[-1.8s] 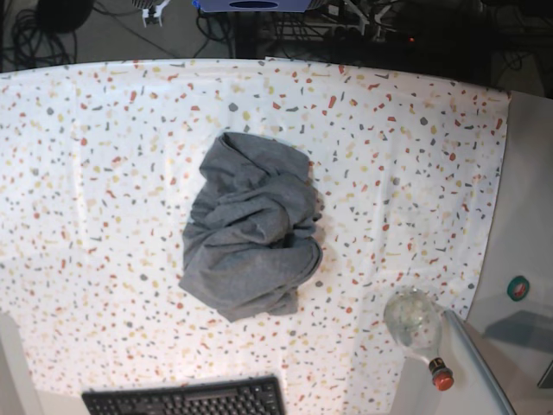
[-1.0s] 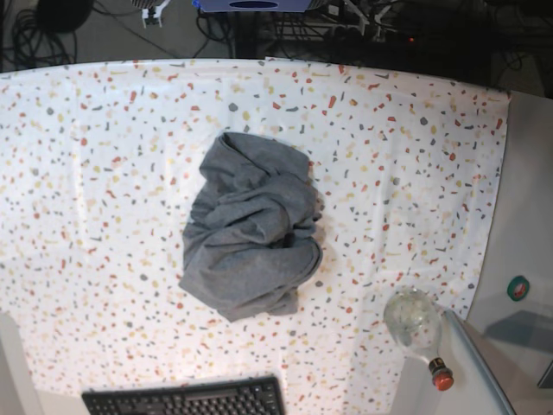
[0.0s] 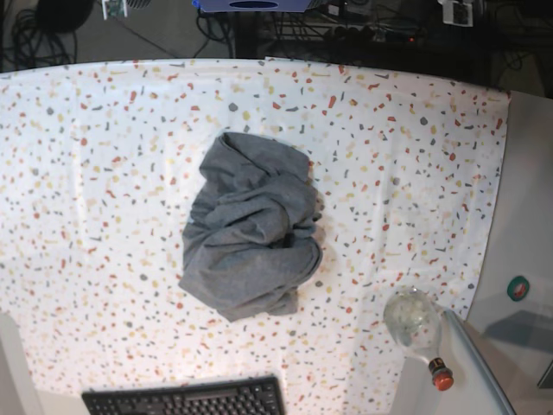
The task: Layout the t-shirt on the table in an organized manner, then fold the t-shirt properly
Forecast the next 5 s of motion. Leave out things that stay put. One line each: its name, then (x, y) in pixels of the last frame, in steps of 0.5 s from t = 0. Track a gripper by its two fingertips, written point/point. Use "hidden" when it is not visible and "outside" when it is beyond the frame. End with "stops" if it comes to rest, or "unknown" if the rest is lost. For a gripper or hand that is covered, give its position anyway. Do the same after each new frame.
gray t-shirt: (252, 228) (252, 228) (252, 228) (252, 228) (252, 228) (250, 228) (242, 238) (237, 239) (234, 238) (232, 238) (225, 242)
robot's left gripper: (428, 22)/(428, 22) (434, 120)/(434, 120) (449, 112)/(449, 112) (463, 119)/(447, 129) (467, 130)/(451, 140) (446, 152)/(425, 156) (314, 218)/(290, 214) (341, 178)/(341, 178) (471, 147)/(471, 147) (475, 139)/(475, 140) (438, 146)/(438, 146)
robot's right gripper: outside (127, 159)/(127, 159) (237, 266)/(211, 279) (310, 272)/(286, 293) (303, 251)/(279, 276) (279, 298)/(279, 298) (162, 331)/(162, 331) (66, 284)/(65, 284) (268, 261)/(233, 287) (277, 298)/(247, 319) (215, 300)/(214, 300)

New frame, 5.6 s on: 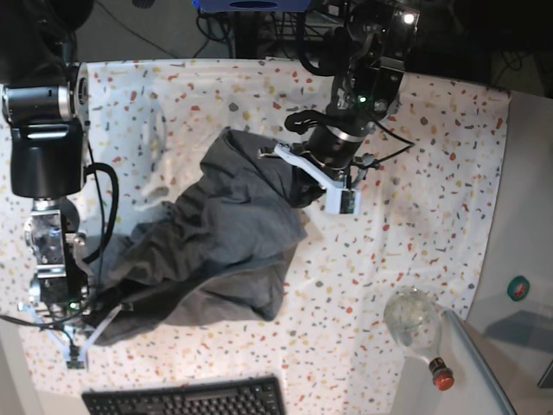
gray t-shirt: (213, 247) (183, 240) (172, 233) (181, 228) (232, 207) (238, 203) (238, 203) (238, 203) (238, 199) (225, 208) (213, 217)
robot's left gripper: (298, 202)/(297, 202) (295, 160)/(294, 160) (277, 228)/(276, 228) (303, 192)/(303, 192) (409, 195)/(409, 195) (416, 196)/(415, 196) (477, 173)/(477, 173) (430, 183)/(430, 183) (412, 189)/(411, 189) (421, 206)/(421, 206) (419, 205)/(418, 205)
robot's right gripper: (85, 324)/(84, 324) (12, 270)/(11, 270) (18, 257)/(17, 257) (19, 244)/(18, 243) (51, 222)/(50, 222) (97, 211)/(82, 213) (165, 219)/(142, 236) (144, 221)/(127, 239) (68, 248)/(67, 249) (32, 285)/(31, 285) (92, 332)/(64, 340)

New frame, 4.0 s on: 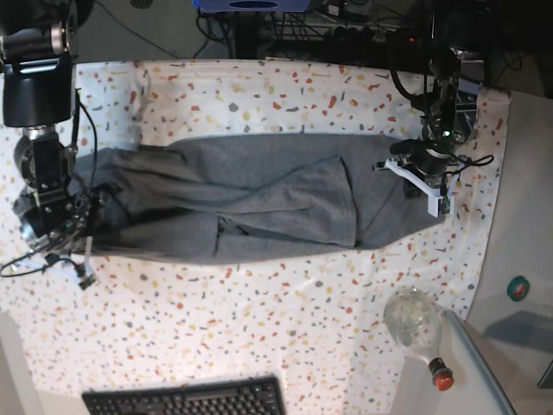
gray t-shirt: (238, 199) (225, 208) (213, 217) (203, 225) (203, 225) (203, 225) (203, 225) (203, 224) (207, 220) (213, 214) (217, 207)
robot's left gripper: (412, 189)/(411, 189) (421, 206)/(421, 206) (419, 205)/(418, 205) (488, 177)/(488, 178) (481, 173)/(480, 173) (481, 171)/(480, 171) (481, 171)/(481, 171) (482, 173)/(482, 173) (491, 180)/(491, 180) (428, 205)/(428, 205) (316, 206)/(315, 206)
robot's right gripper: (68, 248)/(67, 249) (32, 285)/(31, 285) (92, 332)/(64, 340) (161, 232)/(143, 254) (191, 209)/(174, 232) (208, 216)/(191, 239) (229, 215)/(215, 233) (222, 229)/(222, 229) (273, 138)/(272, 139) (263, 116)/(262, 119) (137, 245)/(115, 259)

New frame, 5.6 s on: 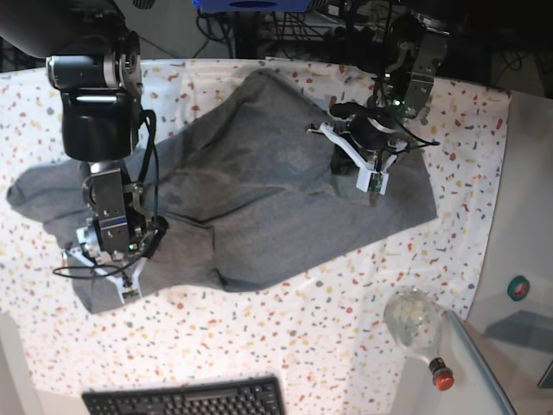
gray t-shirt: (229, 194) (227, 193) (225, 192) (223, 190) (223, 184) (221, 182) (216, 184) (210, 185) (202, 182) (195, 180) (195, 180)
robot's left gripper: (337, 168)/(337, 168) (363, 209)/(363, 209) (319, 247)/(319, 247) (310, 243)/(310, 243) (325, 251)/(325, 251) (333, 254)/(332, 254) (334, 254)/(334, 254) (332, 258)/(331, 258) (368, 240)/(368, 240) (425, 195)/(425, 195) (428, 193)/(428, 193)
robot's right gripper: (128, 249)/(106, 253) (105, 240)/(103, 240) (101, 236)/(98, 237) (87, 232)/(85, 232) (67, 209)/(65, 210) (61, 190)/(49, 192) (11, 142)/(8, 142) (28, 107)/(26, 107) (35, 176)/(12, 177) (93, 215)/(67, 221) (114, 205)/(89, 211)

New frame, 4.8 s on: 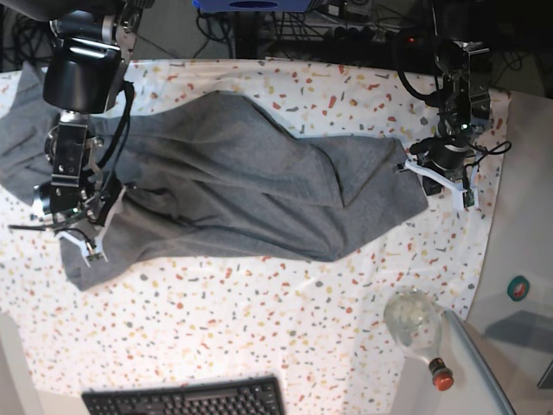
robot's left gripper: (428, 191)/(428, 191) (428, 192)/(428, 192) (436, 194)/(435, 194) (442, 193)/(431, 195) (450, 190)/(425, 195) (450, 191)/(426, 196) (450, 191)/(426, 197) (450, 190)/(426, 195) (471, 185)/(463, 189) (471, 177)/(441, 190) (427, 205)/(396, 215)
robot's right gripper: (107, 205)/(81, 211) (104, 218)/(103, 218) (127, 250)/(105, 258) (90, 251)/(52, 253) (108, 239)/(70, 241) (109, 227)/(72, 235) (123, 221)/(88, 232) (114, 220)/(113, 221) (124, 279)/(122, 280) (125, 264)/(124, 264) (124, 268)/(122, 269)

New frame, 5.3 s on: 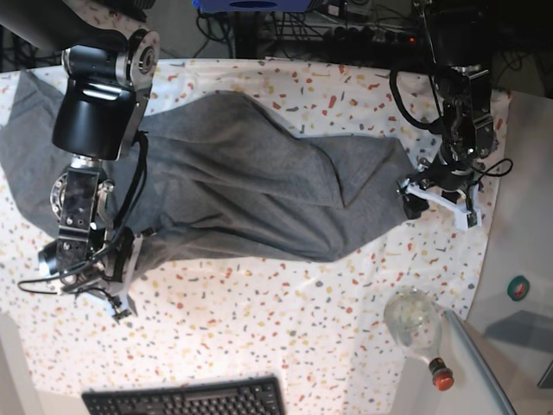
gray t-shirt: (191, 182) (190, 183) (178, 208) (116, 325) (125, 335) (182, 273) (190, 256) (189, 254) (189, 252) (190, 245) (189, 243)
robot's left gripper: (440, 203)/(409, 213) (423, 206)/(403, 214) (391, 266)/(390, 267) outside outside (353, 190)/(352, 190) (355, 172)/(354, 172) (396, 175)/(357, 174) (348, 230)/(348, 230) (348, 229)/(348, 229) (368, 241)/(368, 241)
robot's right gripper: (117, 263)/(116, 263) (118, 263)/(116, 264) (92, 300)/(90, 301) outside outside (24, 181)/(23, 182) (12, 127)/(5, 127) outside (25, 203)/(24, 202) (7, 164)/(7, 164) outside

